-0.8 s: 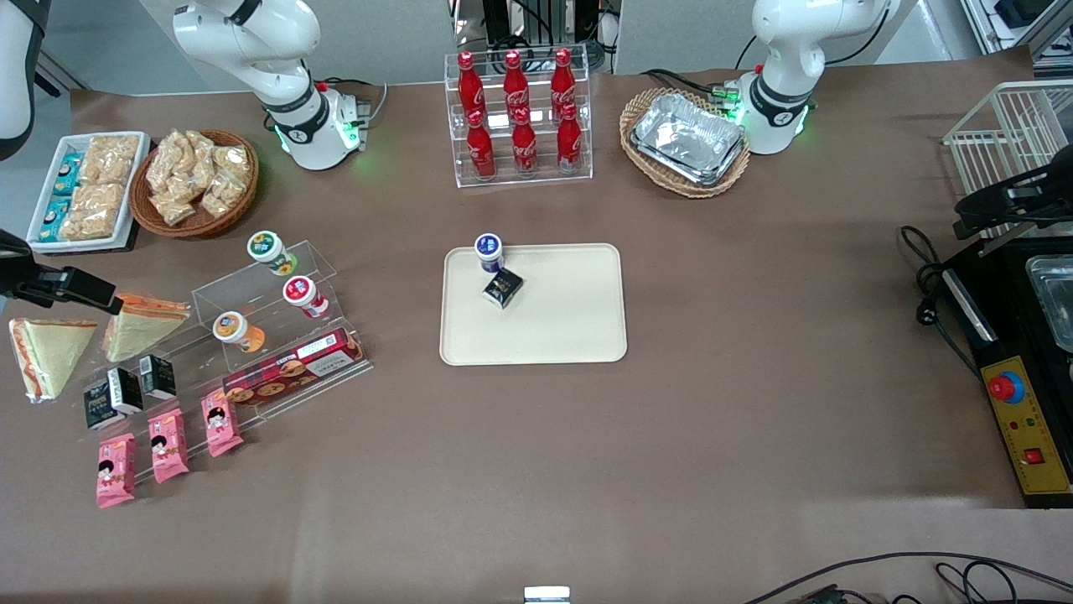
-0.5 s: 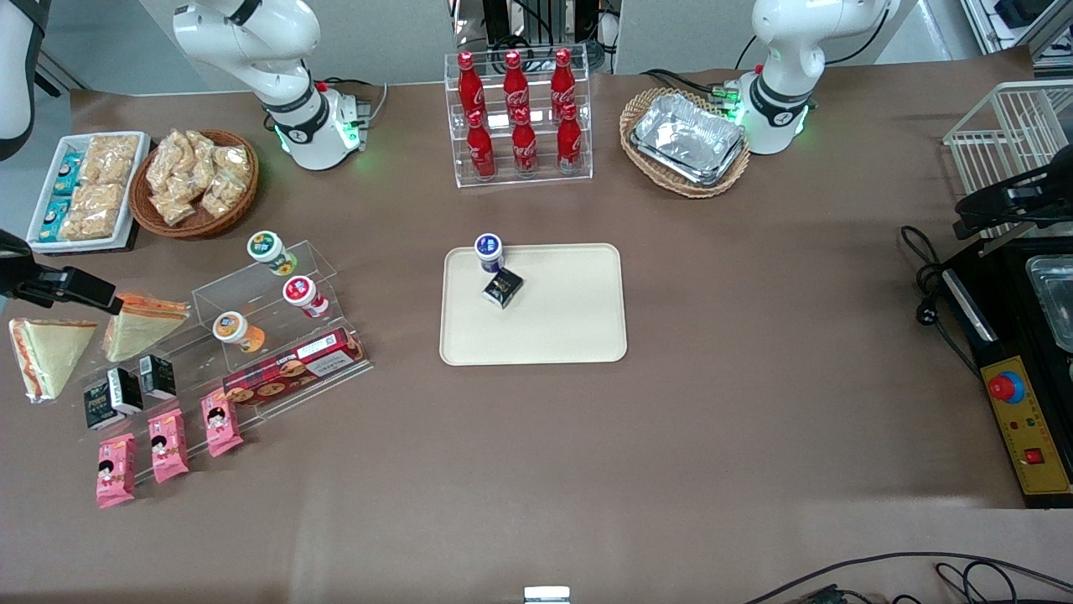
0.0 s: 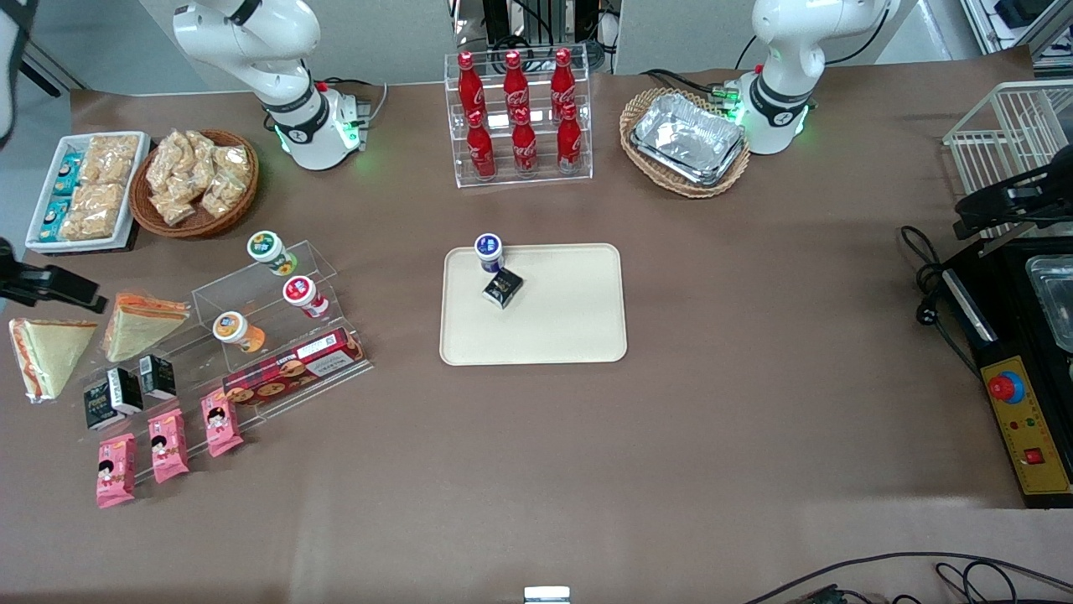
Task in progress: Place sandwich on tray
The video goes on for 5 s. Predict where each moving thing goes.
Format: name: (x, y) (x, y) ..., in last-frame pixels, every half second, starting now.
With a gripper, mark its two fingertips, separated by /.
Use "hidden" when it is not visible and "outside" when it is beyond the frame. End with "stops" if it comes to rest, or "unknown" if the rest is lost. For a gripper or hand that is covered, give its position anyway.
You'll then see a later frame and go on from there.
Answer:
wrapped triangular sandwich: (49, 356) (49, 356) (49, 356) (49, 356) (49, 356) (49, 356) (49, 356) (49, 356) (51, 355) (16, 339) (12, 335)
robot gripper: (104, 307)/(99, 292) outside outside outside (15, 320)/(5, 305) (31, 324)/(22, 310) (51, 331)/(42, 317) (63, 337)/(55, 322) (59, 341)/(52, 327) outside (7, 322)/(2, 310)

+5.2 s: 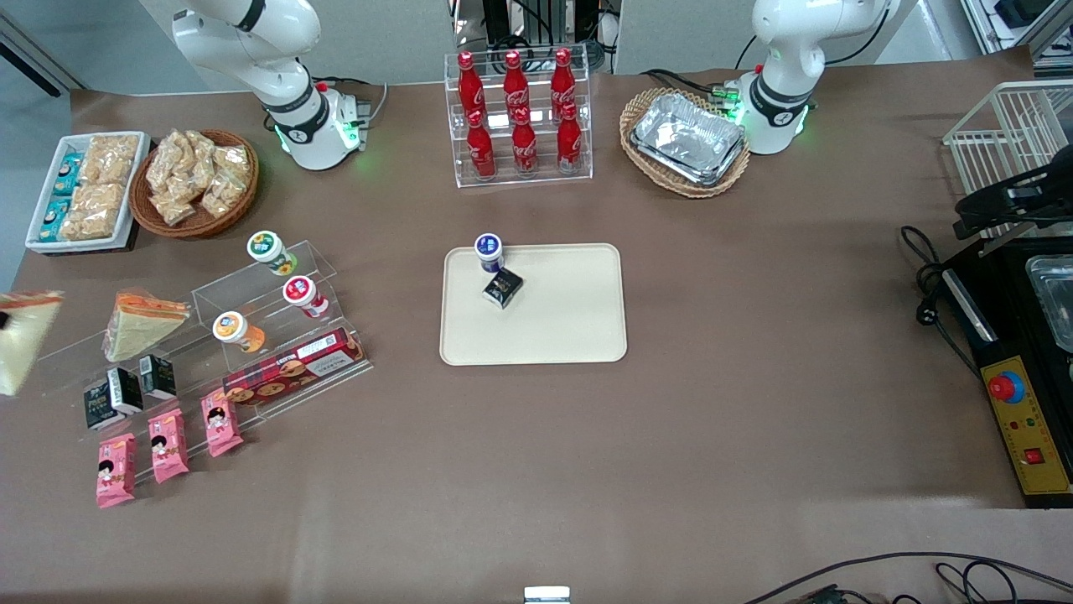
wrapped triangular sandwich: (20, 337) (158, 351) (283, 343) (409, 334) (488, 328) (525, 325) (531, 329) stops
robot gripper: (7, 322)/(2, 310) (162, 334)/(148, 319) (293, 335)/(277, 317) (423, 337)/(407, 316) (505, 334)/(490, 314) (544, 328)/(531, 311) (549, 334)/(537, 317) (544, 341)/(534, 320) (541, 356)/(529, 314) (543, 346)/(526, 306) (515, 320)/(501, 285)

